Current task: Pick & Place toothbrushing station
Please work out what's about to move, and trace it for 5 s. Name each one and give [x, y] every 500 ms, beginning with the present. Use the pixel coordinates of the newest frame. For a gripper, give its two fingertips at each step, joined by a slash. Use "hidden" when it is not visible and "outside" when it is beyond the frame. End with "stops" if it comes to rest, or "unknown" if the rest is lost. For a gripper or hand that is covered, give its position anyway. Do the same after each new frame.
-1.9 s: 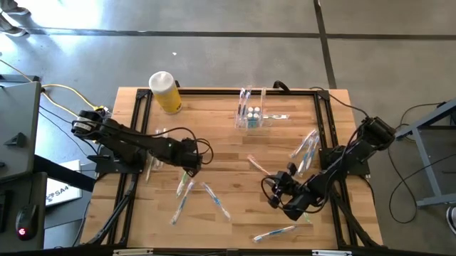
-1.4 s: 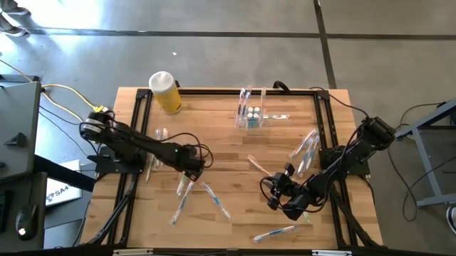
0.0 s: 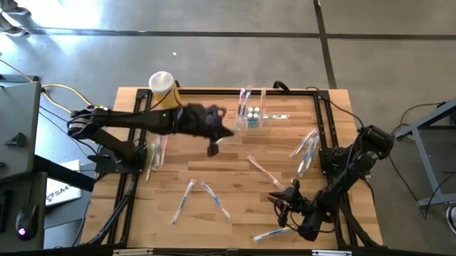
wrapped green toothbrush: [224, 137] [241, 116] [242, 108] stops
robot's left gripper: [233, 134]/[233, 134] [244, 114]/[244, 114] [242, 95]/[242, 95] [245, 102]/[245, 102] [246, 106]/[246, 106] [246, 103]/[247, 106] [245, 99]/[246, 105] [242, 104]/[242, 110] [227, 99]/[228, 105] [213, 82]/[215, 88] [214, 82]/[216, 88]
robot's right gripper: [268, 196]/[269, 193] [266, 196]/[268, 193] [263, 199]/[265, 196] [263, 200]/[264, 197] [263, 200]/[264, 197] [263, 201]/[264, 198] [263, 201]/[264, 198] [265, 199]/[266, 196] [266, 174]/[273, 171] [287, 146]/[296, 149] [299, 140]/[308, 143]

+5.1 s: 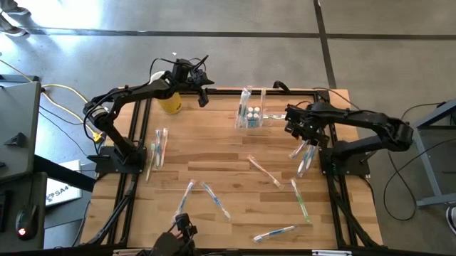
wrapped blue toothbrush: [304, 144] [304, 144] [304, 144] [305, 143] [306, 143] [305, 141] [293, 135] [293, 128] [294, 122] [282, 112] [266, 107]
robot's left gripper: [214, 83]/[216, 89] [214, 86]/[215, 91] [213, 88]/[214, 94] [213, 88]/[214, 94] [212, 89]/[214, 95] [220, 113]/[218, 118] [232, 152]/[229, 158] [238, 178]/[237, 186] [238, 179]/[238, 187] [237, 181]/[237, 189] [235, 187]/[234, 195]
robot's right gripper: [300, 140]/[308, 143] [298, 139]/[306, 142] [300, 139]/[308, 142] [302, 139]/[303, 139] [310, 139]/[311, 139] [308, 131]/[309, 131] [288, 124]/[289, 124] [289, 127]/[290, 127] [297, 112]/[298, 112] [280, 110]/[280, 109] [265, 103]/[266, 103]

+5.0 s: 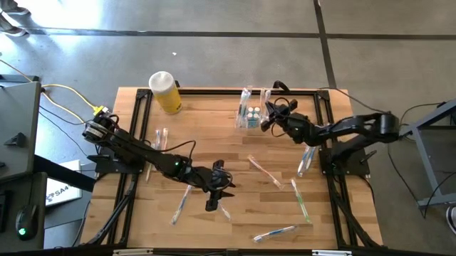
robot's right gripper: [265, 103]/[266, 103] [263, 108]/[263, 107] [261, 111]/[266, 107] [273, 111]/[282, 106] [281, 130]/[290, 124] [287, 167]/[292, 158] [301, 195]/[300, 186] [287, 212]/[286, 203] [288, 211]/[288, 203] [291, 209]/[290, 202] [290, 206]/[291, 200]

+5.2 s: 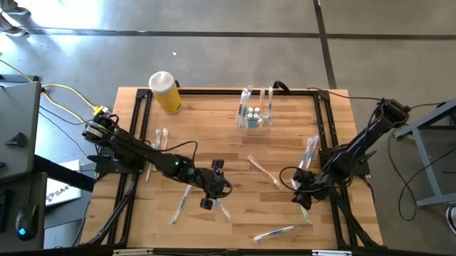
wrapped green toothbrush: [301, 201] [301, 201] [301, 201] [301, 201] [301, 201] [301, 201] [301, 200] [299, 198] [292, 185] [287, 154] [287, 139]
robot's left gripper: [231, 185]/[229, 193] [230, 185]/[228, 193] [229, 185]/[227, 193] [229, 185]/[227, 193] [229, 185]/[227, 193] [229, 185]/[227, 193] [229, 185]/[227, 193] [229, 185]/[227, 193] [229, 186]/[227, 194] [227, 198]/[226, 206] [228, 196]/[228, 204]
robot's right gripper: [292, 201]/[295, 195] [288, 189]/[292, 182] [282, 194]/[284, 186] [295, 196]/[300, 189] [299, 194]/[305, 188] [298, 194]/[305, 189] [299, 196]/[305, 191] [302, 194]/[302, 194] [289, 183]/[289, 183] [282, 140]/[282, 140] [282, 132]/[282, 131]

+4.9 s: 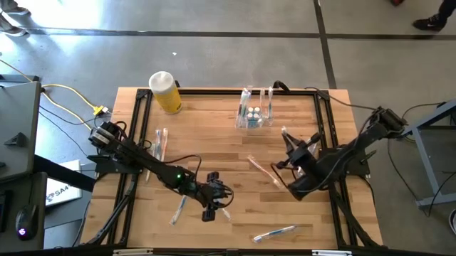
wrapped green toothbrush: [289, 142] [279, 126] [247, 119] [269, 112] [274, 106] [270, 106] stops
robot's left gripper: [228, 198]/[227, 206] [228, 194]/[228, 202] [228, 196]/[228, 203] [226, 199]/[226, 207] [228, 195]/[228, 203] [228, 195]/[228, 202] [227, 194]/[227, 202] [226, 194]/[227, 202] [210, 188]/[211, 195] [193, 187]/[196, 194] [187, 190]/[190, 196]
robot's right gripper: [283, 132]/[283, 132] [279, 122]/[279, 122] [242, 118]/[242, 117] [269, 110]/[269, 110] [276, 102]/[276, 102] [268, 103]/[268, 103] [266, 109]/[267, 108] [262, 115]/[271, 107] [266, 147]/[269, 133] [270, 179]/[268, 164] [268, 183]/[265, 169]

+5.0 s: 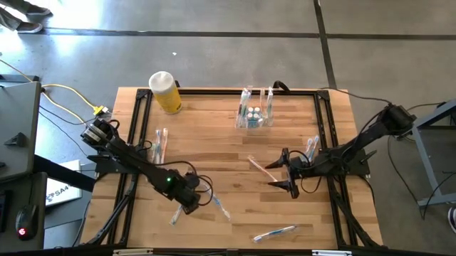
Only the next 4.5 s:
wrapped blue toothbrush: [182, 203] [182, 203] [183, 203] [183, 203] hidden [225, 139] [237, 112] [239, 107] [239, 110] [238, 112]
robot's left gripper: [187, 190]/[190, 196] [188, 189]/[192, 194] [184, 190]/[188, 195] [183, 190]/[183, 191] [184, 172]/[184, 172] [231, 138]/[231, 139] [239, 107]/[239, 107] [241, 100]/[241, 100] [241, 110]/[241, 110] [240, 111]/[241, 114]
robot's right gripper: [268, 183]/[265, 169] [266, 186]/[263, 172] [270, 194]/[265, 179] [272, 198]/[267, 184] [270, 206]/[267, 193] [263, 215]/[260, 200] [262, 211]/[259, 196] [260, 207]/[259, 192] [261, 208]/[259, 194] [258, 204]/[257, 190]

